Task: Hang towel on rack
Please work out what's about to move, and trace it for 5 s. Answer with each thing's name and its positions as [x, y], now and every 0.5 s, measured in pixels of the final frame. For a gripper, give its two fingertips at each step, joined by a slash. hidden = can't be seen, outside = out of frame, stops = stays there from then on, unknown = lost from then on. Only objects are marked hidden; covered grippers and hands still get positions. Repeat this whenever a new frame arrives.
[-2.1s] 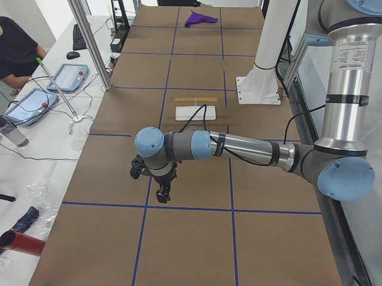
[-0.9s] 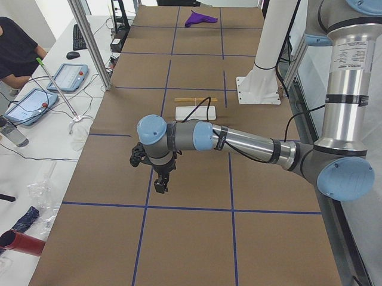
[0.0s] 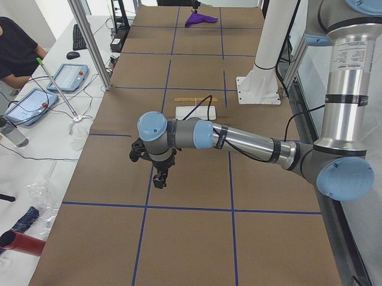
purple towel: [199, 19] [199, 19] [199, 19] [199, 19] [197, 21] [195, 23] [189, 26] [183, 32] [181, 39] [181, 46] [185, 47]
robot's left gripper: [164, 184]/[172, 164] [163, 183]/[172, 163] [164, 181]/[172, 162] [163, 180]/[172, 161] [163, 179]/[172, 160] [162, 175]/[171, 156] [160, 161]/[168, 142] [150, 133]/[155, 113] [158, 107]/[159, 90] [164, 88]/[161, 72] [173, 77]/[170, 62]
robot's right gripper: [197, 15]/[195, 10] [196, 19]/[194, 14] [196, 21]/[194, 16] [198, 21]/[196, 17] [198, 21]/[197, 20] [193, 16]/[193, 16] [187, 12]/[187, 11] [180, 18]/[180, 18] [176, 24]/[176, 24] [179, 31]/[179, 31] [183, 34]/[183, 34]

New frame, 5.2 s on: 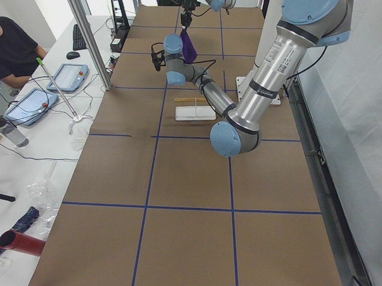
purple towel: [187, 48] [186, 49] [186, 49] [186, 49] [186, 50] [187, 51] [188, 63] [189, 76] [190, 90] [191, 96] [192, 99]
robot's left gripper: [176, 73]/[171, 59] [182, 67]/[174, 53] [184, 63]/[176, 50] [183, 61]/[176, 49] [180, 55]/[179, 54] [180, 54]/[180, 54] [181, 52]/[180, 52] [184, 57]/[184, 56] [189, 77]/[189, 77] [192, 93]/[192, 93] [191, 100]/[191, 99]
robot's right gripper: [184, 34]/[184, 34] [182, 33]/[182, 33] [181, 34]/[182, 34] [182, 33]/[182, 33] [183, 33]/[183, 33] [184, 34]/[185, 35] [185, 30]/[189, 32] [183, 28]/[188, 30] stops

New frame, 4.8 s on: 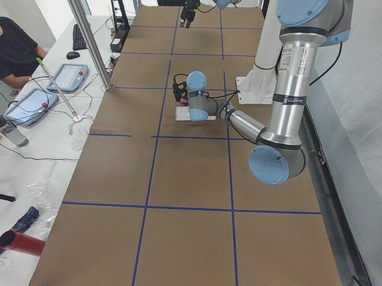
robot's left gripper: [192, 98]/[192, 98] [189, 102]/[189, 102] [188, 106]/[188, 105] [188, 114]/[186, 102] [181, 121]/[180, 105] [163, 152]/[169, 136] [143, 185]/[155, 170] [154, 197]/[163, 178] [165, 195]/[171, 175] [166, 193]/[172, 173] [165, 196]/[171, 176]
robot's right gripper: [181, 27]/[187, 28] [181, 26]/[186, 27] [181, 25]/[186, 27] [181, 25]/[186, 26] [180, 21]/[185, 21] [186, 15]/[188, 11] [192, 5]/[192, 0] [197, 2]/outside stops

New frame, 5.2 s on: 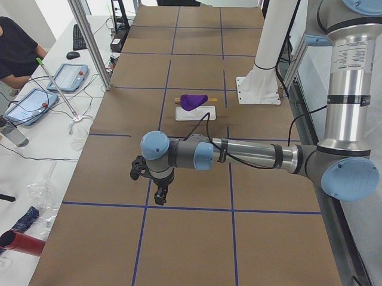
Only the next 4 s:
robot's left gripper: [164, 201]/[170, 181] [163, 201]/[170, 181] [160, 198]/[167, 178] [157, 192]/[164, 172] [158, 193]/[165, 173] [161, 196]/[167, 176] [166, 202]/[171, 181] [165, 201]/[171, 180] [169, 203]/[174, 182]

